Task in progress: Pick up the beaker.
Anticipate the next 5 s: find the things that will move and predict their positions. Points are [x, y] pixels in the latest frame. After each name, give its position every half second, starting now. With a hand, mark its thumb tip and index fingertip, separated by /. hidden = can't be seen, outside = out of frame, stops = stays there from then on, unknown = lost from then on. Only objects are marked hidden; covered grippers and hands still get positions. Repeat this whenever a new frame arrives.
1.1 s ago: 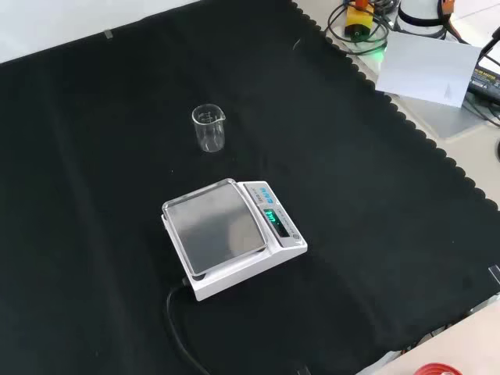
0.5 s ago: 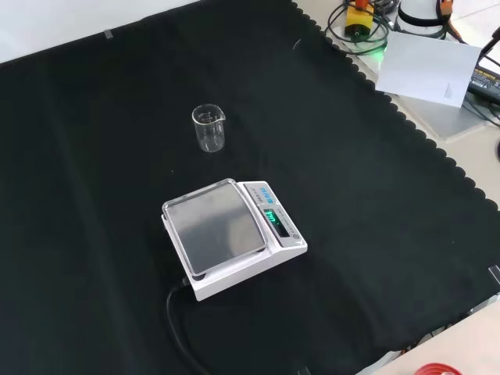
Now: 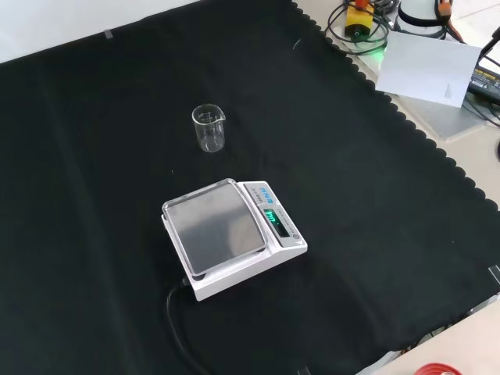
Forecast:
clear glass beaker: [209, 128] [209, 128] [209, 128] [209, 128] [209, 128] [209, 128] [209, 128] [211, 129] [210, 128] [208, 123] [204, 105]
white five-fingered robot hand: outside outside [258, 29]/[190, 7] [261, 62]/[194, 33] [253, 97]/[187, 74] [244, 122]/[181, 104] [235, 134]/[174, 118] [231, 138]/[186, 127] [228, 139]/[192, 130] [225, 137]/[189, 125] [223, 122]/[184, 107]

